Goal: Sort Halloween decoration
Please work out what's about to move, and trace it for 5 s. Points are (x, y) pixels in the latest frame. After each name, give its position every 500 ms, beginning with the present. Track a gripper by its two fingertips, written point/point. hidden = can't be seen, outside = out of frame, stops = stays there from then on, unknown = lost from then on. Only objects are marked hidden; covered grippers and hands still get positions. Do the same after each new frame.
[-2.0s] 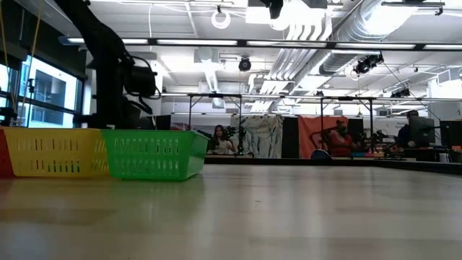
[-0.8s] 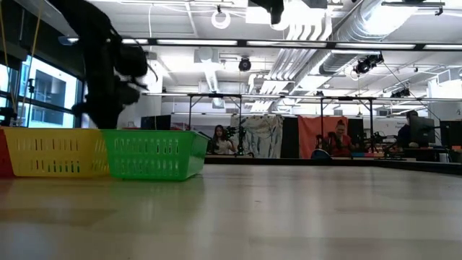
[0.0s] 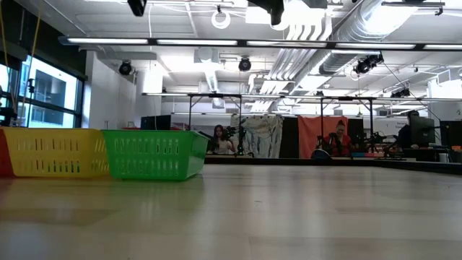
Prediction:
robot's left gripper: outside outside outside (103, 101)/(103, 101) (101, 136)/(105, 133) (135, 105)/(144, 92) outside outside outside (175, 60)/(182, 51) (111, 128)/(121, 129)
robot's right gripper: outside outside outside outside outside outside outside outside outside outside (241, 38)/(251, 46)

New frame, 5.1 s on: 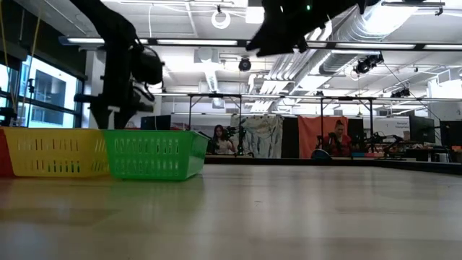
small green Halloween toy: hidden hidden hidden hidden hidden hidden hidden hidden hidden (112, 80) (90, 119)
robot's left gripper: (105, 135)/(115, 137) (98, 157)/(106, 160) (96, 160)/(103, 163) (99, 156)/(99, 156) (136, 118)/(136, 118) (198, 35)/(198, 34) outside outside outside (95, 90)/(95, 89) (87, 133)/(87, 132)
robot's right gripper: (246, 52)/(256, 57) (253, 69)/(263, 75) (253, 69)/(264, 75) (253, 69)/(264, 75) (247, 61)/(257, 69) (235, 21)/(237, 37) outside/(231, 5) outside outside outside outside

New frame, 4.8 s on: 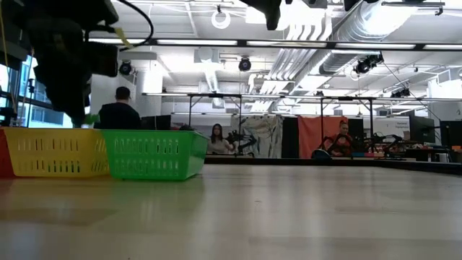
robot's left gripper: (84, 122)/(84, 122) (85, 144)/(85, 141) (132, 90)/(133, 75) outside outside stops
robot's right gripper: outside outside outside outside outside outside (384, 5)/(383, 57) outside outside outside outside

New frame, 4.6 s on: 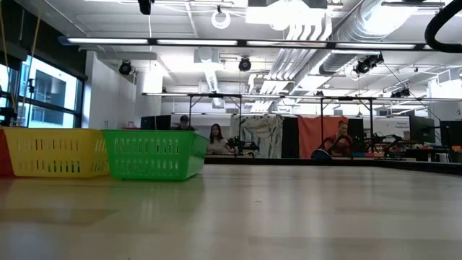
robot's right gripper: outside outside outside outside outside outside outside (323, 43)/(326, 56) outside outside outside

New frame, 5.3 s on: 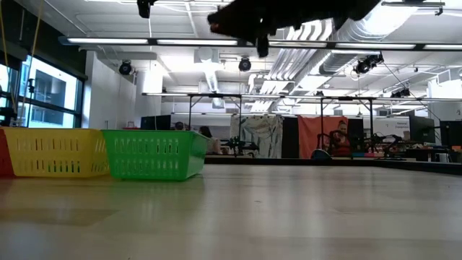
small orange Halloween decoration: (215, 25) (199, 87) (185, 93) (168, 135) (154, 168) stops
robot's left gripper: outside outside outside outside outside outside outside outside (173, 36)/(177, 21) (134, 122)/(143, 121) (118, 155)/(128, 157)
robot's right gripper: (206, 24)/(208, 32) (193, 93)/(196, 98) (178, 100)/(181, 104) (165, 128)/(170, 131) (173, 112)/(176, 115) (259, 98)/(257, 101) outside/(283, 5) outside outside outside/(284, 6) (284, 3)/(284, 12)

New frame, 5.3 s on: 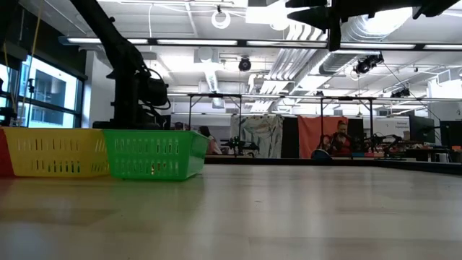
robot's left gripper: (119, 158)/(130, 159) (122, 160)/(129, 161) (122, 164)/(128, 165) (128, 156)/(132, 157) (162, 109)/(165, 107) (195, 9)/(195, 3) outside outside outside (194, 36)/(193, 30) (182, 125)/(181, 123)
robot's right gripper: (284, 6)/(285, 15) (284, 12)/(285, 20) (284, 13)/(285, 21) (284, 13)/(285, 22) (284, 14)/(285, 22) (284, 18)/(286, 26) outside outside outside outside outside

